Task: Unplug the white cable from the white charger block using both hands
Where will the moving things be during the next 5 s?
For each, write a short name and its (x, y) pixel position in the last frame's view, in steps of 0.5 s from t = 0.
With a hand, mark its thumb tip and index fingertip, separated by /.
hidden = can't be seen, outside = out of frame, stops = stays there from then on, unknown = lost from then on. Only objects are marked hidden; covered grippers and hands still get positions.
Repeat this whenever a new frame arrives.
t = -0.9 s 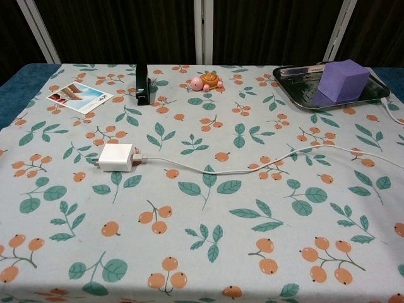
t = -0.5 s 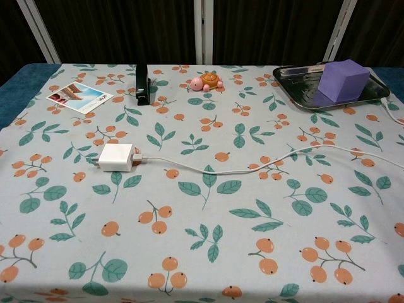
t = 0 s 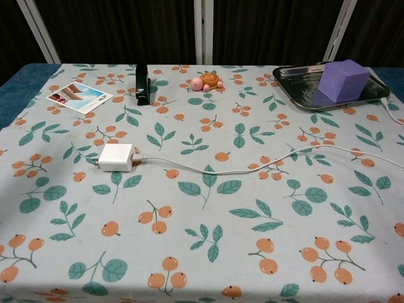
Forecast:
white charger block: (116, 157) (116, 157) (117, 156) (117, 154) (117, 154) (118, 149) (122, 135) (130, 117) (141, 110) (151, 106) (158, 105)
left robot hand: outside (84, 156)/(120, 103) (103, 161)/(133, 111) (103, 162)/(135, 121) (107, 164)/(128, 134) (111, 160)/(126, 136) (116, 148)/(128, 123) (124, 131)/(134, 103) (137, 125)/(143, 96) (146, 122)/(152, 92) (153, 121)/(158, 91)
right robot hand: outside outside outside outside outside outside outside (287, 91)/(270, 42) (200, 99)/(195, 78) (186, 108)/(185, 93) (183, 108)/(184, 96)

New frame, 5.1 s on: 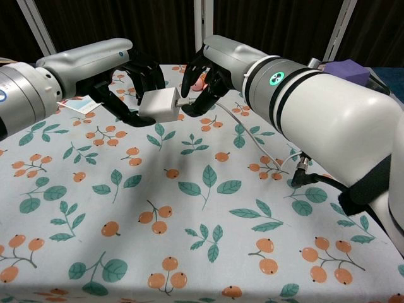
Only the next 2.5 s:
white charger block: (159, 105) (160, 106) (145, 106) (118, 122) (112, 149) (112, 150)
white USB cable: (274, 161) (273, 162) (283, 164) (300, 166) (300, 172) (295, 177)
left robot hand: (155, 121)/(159, 91) (155, 122)/(160, 91) (141, 121)/(147, 92) (113, 135)/(121, 106) (104, 157)/(117, 123) outside
right robot hand: (182, 108)/(184, 97) (182, 109)/(184, 98) (199, 109)/(199, 97) (233, 120)/(231, 106) (271, 133)/(261, 98) (330, 86)/(316, 16)

